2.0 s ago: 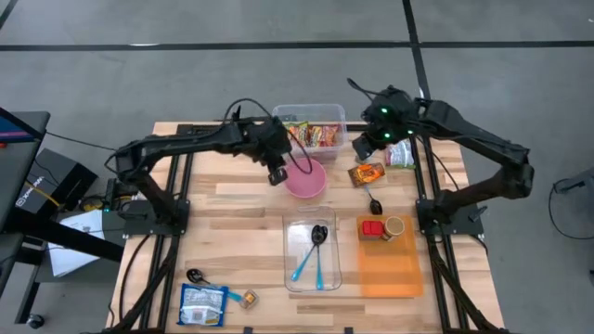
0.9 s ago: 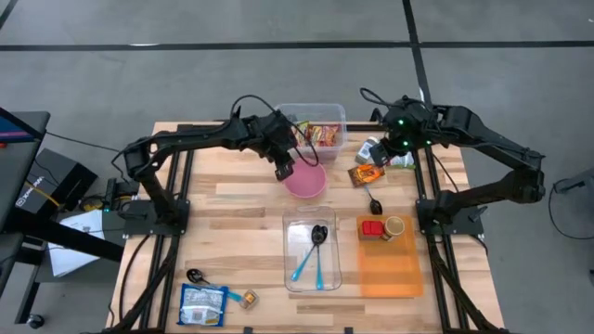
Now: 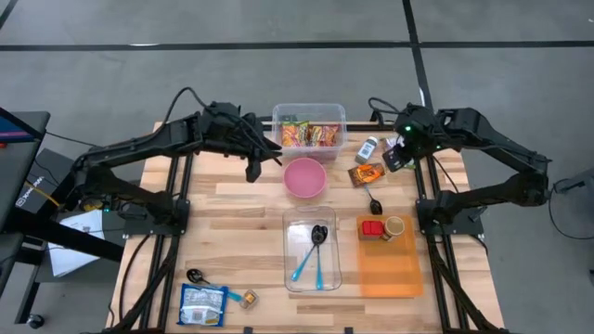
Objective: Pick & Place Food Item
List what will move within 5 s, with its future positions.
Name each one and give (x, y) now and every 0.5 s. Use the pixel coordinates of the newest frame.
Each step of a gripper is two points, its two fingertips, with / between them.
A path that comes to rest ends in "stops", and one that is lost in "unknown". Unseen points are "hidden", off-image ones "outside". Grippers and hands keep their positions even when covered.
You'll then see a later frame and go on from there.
orange snack packet: (367, 173) (367, 173) (367, 173) (367, 173) (368, 173) (370, 169) (369, 162) (360, 165) (344, 171) (338, 167) (339, 167)
robot's left gripper: (281, 149)/(282, 154) (280, 149)/(281, 156) (281, 150)/(282, 157) (281, 153)/(282, 160) (281, 153)/(282, 161) (281, 153)/(282, 161) (295, 155)/(296, 162) (329, 164)/(331, 180) (332, 160)/(337, 174) (329, 160)/(335, 171) (331, 164)/(333, 169)
robot's right gripper: (392, 156)/(398, 153) (378, 173)/(386, 170) (378, 168)/(385, 166) (379, 168)/(386, 166) (381, 177)/(386, 175) (388, 177)/(388, 176) (383, 175)/(383, 175) (370, 179)/(370, 179) (352, 185)/(352, 185) (347, 179)/(347, 179) (348, 180)/(348, 180)

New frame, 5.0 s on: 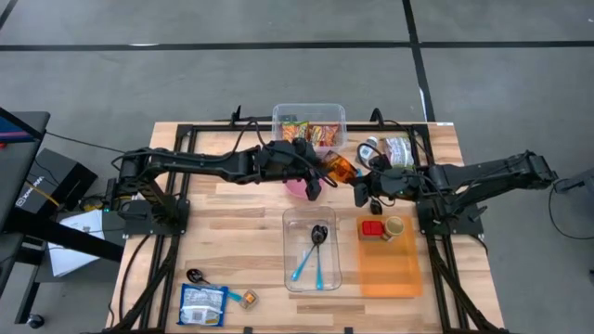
orange snack packet: (339, 167) (340, 168) (336, 186) (343, 227) (368, 240) (385, 247) (382, 249) (375, 249) (371, 248) stops
robot's left gripper: (331, 164)/(333, 169) (332, 166)/(332, 166) (330, 188)/(330, 188) (333, 220)/(333, 220) (365, 237)/(365, 237) (387, 247)/(387, 247) (379, 253)/(379, 253) (374, 248)/(374, 248) (371, 244)/(371, 244) stops
robot's right gripper: (348, 180)/(348, 180) (346, 181)/(349, 179) (354, 184)/(363, 178) (366, 171)/(374, 166) (377, 161)/(382, 157) (395, 157)/(397, 153) stops

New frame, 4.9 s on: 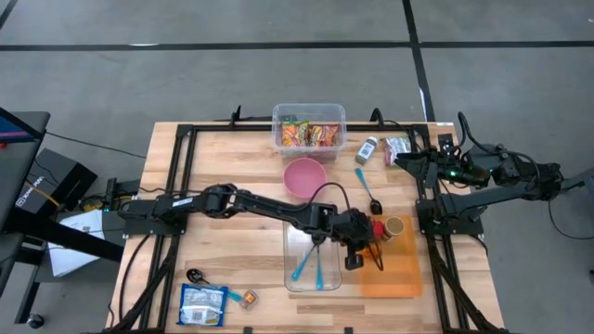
robot's left gripper: (369, 246)/(369, 246) (369, 240)/(370, 245) (371, 233)/(373, 242) (375, 229)/(376, 239) (348, 214)/(348, 226) (297, 198)/(296, 212) (278, 173)/(280, 186) (273, 170)/(275, 182) stops
robot's right gripper: (394, 161)/(396, 156) (394, 161)/(396, 156) (394, 161)/(396, 156) (394, 162)/(396, 156) (394, 162)/(396, 156) (395, 167)/(394, 160) (392, 150)/(394, 148) (382, 136)/(386, 138) (381, 113)/(390, 116) (378, 109)/(394, 119) (372, 136)/(388, 144)

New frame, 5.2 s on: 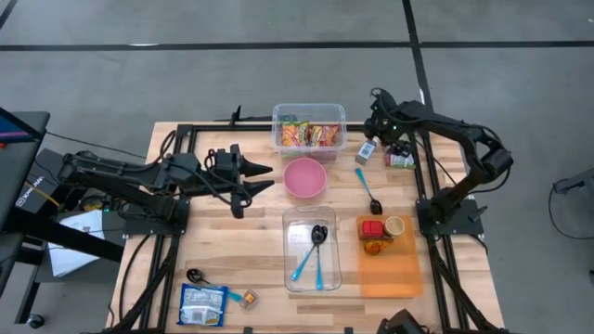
robot's left gripper: (273, 169)/(275, 181) (274, 170)/(275, 181) (274, 170)/(275, 180) (274, 170)/(275, 181) (274, 170)/(275, 181) (274, 170)/(275, 181) (274, 171)/(275, 181) (274, 170)/(275, 180) (274, 170)/(275, 180) (275, 178)/(277, 189) (308, 183)/(310, 201)
robot's right gripper: (370, 143)/(385, 152) (361, 150)/(374, 161) (358, 156)/(370, 168) (360, 158)/(375, 167) (363, 159)/(376, 165) (364, 159)/(379, 163) (367, 152)/(380, 157) (369, 145)/(382, 150) (370, 146)/(378, 150) (360, 145)/(369, 148) (361, 151)/(362, 151)

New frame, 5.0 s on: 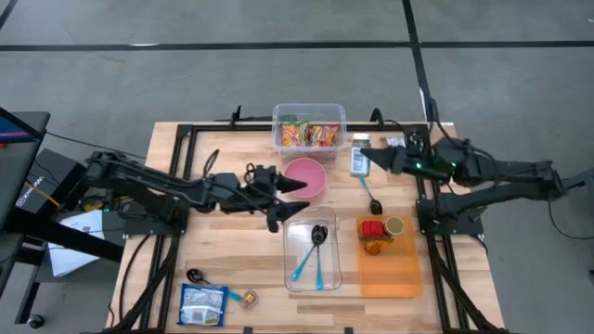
white-capped spice bottle: (360, 156) (329, 183) (317, 185) (317, 184) (313, 182) (311, 194) (309, 215) (305, 233) (303, 239) (301, 243) (300, 244)
robot's left gripper: (308, 183)/(310, 201) (320, 187)/(318, 201) (319, 192)/(313, 208) (319, 193)/(312, 209) (318, 193)/(313, 208) (317, 196)/(314, 205) (312, 223)/(306, 233) (300, 242)/(295, 251) (297, 246)/(293, 255) (294, 252)/(289, 260) (293, 252)/(289, 260)
robot's right gripper: (361, 151)/(362, 151) (330, 181)/(330, 175) (318, 185)/(319, 178) (319, 184)/(320, 177) (311, 181)/(311, 174) (312, 181)/(312, 174) (313, 197)/(310, 182) (317, 228)/(316, 212) (312, 238)/(310, 223) (310, 239)/(308, 224) (305, 246)/(303, 231)

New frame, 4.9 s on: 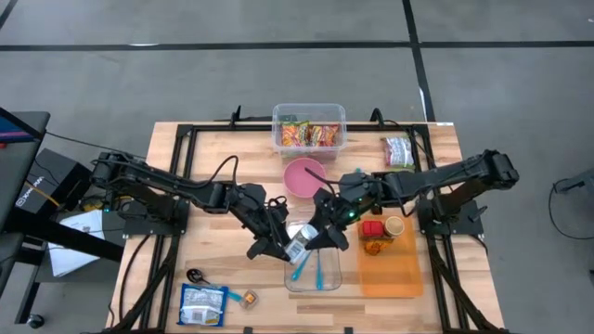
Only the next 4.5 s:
white-capped spice bottle: (300, 244) (300, 245) (300, 247) (332, 256) (364, 265) (394, 276) (400, 279) hidden hidden hidden
robot's left gripper: (294, 251)/(289, 260) (293, 252)/(289, 261) (294, 250)/(287, 264) (274, 265)/(262, 278) (285, 222)/(270, 239) (292, 189)/(285, 207) (293, 177)/(290, 195) stops
robot's right gripper: (306, 247)/(303, 233) (305, 243)/(303, 233) (305, 243)/(303, 234) (316, 243)/(315, 235) (368, 265)/(370, 254) (393, 275)/(400, 267) (398, 275)/(409, 272) (401, 254)/(413, 251) (398, 250)/(409, 247) (395, 248)/(406, 245)

